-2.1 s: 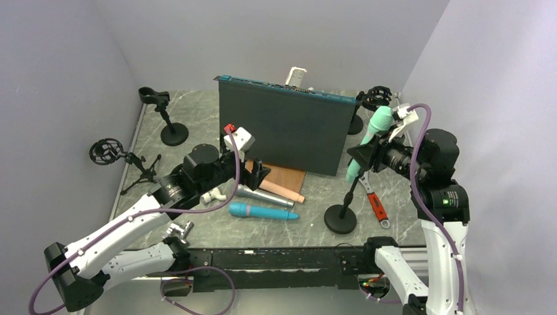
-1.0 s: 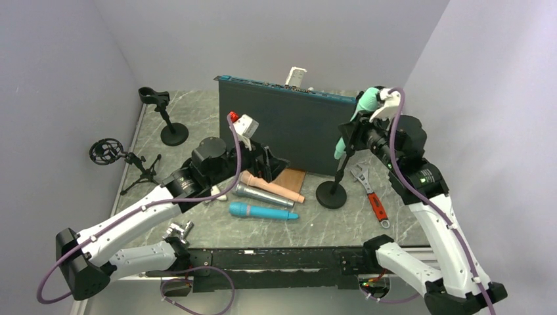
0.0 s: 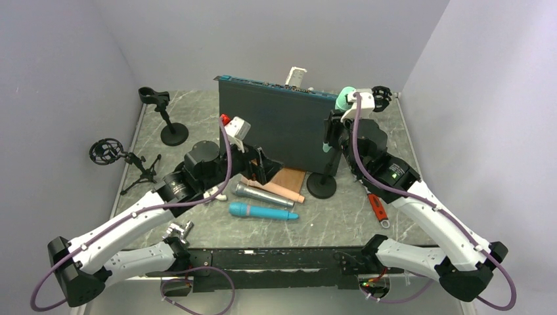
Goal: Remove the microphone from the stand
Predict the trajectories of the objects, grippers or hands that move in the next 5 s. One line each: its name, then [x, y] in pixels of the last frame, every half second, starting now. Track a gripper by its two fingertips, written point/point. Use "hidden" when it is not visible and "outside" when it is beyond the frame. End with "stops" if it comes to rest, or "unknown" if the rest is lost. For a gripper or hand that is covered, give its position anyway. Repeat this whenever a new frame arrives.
mint green microphone: [338, 118] [330, 122] [330, 122] [328, 120] [323, 123] [321, 128] [320, 128] [322, 126] [309, 115] [268, 124] [238, 187]
black round-base microphone stand with clip: [326, 166] [326, 167] [326, 167] [326, 167] [323, 175] [321, 182] stops
blue microphone: [263, 211] [263, 211] [263, 211] [263, 211] [263, 211] [262, 215] [261, 226] [260, 234] [260, 241] stops
robot's left gripper: [264, 151]/[284, 164] [283, 129]/[304, 141] [313, 118]/[337, 135] [325, 113]/[343, 126] [328, 116]/[332, 124] [331, 132]/[328, 142] [331, 132]/[328, 140] [331, 132]/[329, 140] [332, 113]/[332, 121] [265, 109]/[272, 115] [236, 190]/[242, 186]
robot's right gripper: [326, 120]/[337, 119] [325, 128]/[356, 125] [361, 143]/[392, 143] [353, 159]/[383, 158] [335, 169]/[362, 159] [325, 178]/[349, 160] [320, 170]/[338, 156] [326, 157]/[330, 154] [327, 156]/[335, 151] [326, 156]/[335, 151] [321, 154]/[331, 149]

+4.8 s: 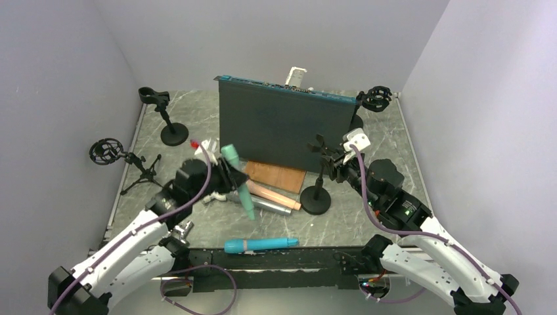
mint green microphone: [238, 181] [238, 200] [242, 216] [244, 219] [245, 214] stops
robot's left gripper: [242, 177]/[248, 176] [239, 204]/[243, 196] [239, 218]/[242, 209] [240, 222]/[243, 211] [238, 222]/[245, 202] [242, 184]/[256, 173] [303, 144]/[314, 149] [320, 149]/[330, 148] [326, 150]/[331, 149] [324, 167]/[330, 166] [297, 147]/[311, 148]
robot's right gripper: [322, 154]/[331, 149] [322, 155]/[331, 149] [322, 155]/[331, 149] [322, 155]/[331, 150] [321, 158]/[333, 151] [317, 167]/[342, 154] [341, 159]/[367, 149] [350, 157]/[377, 149] stops

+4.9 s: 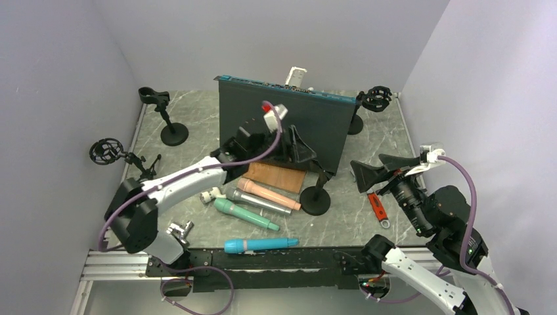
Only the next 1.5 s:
robot's left gripper: [302, 153]/[315, 154] [236, 121]/[256, 130] [122, 138]/[152, 148] [111, 145]/[143, 150]
robot's right gripper: [353, 159]/[379, 154] [361, 149]/[389, 152] [382, 142]/[408, 148] [390, 140]/[415, 149]

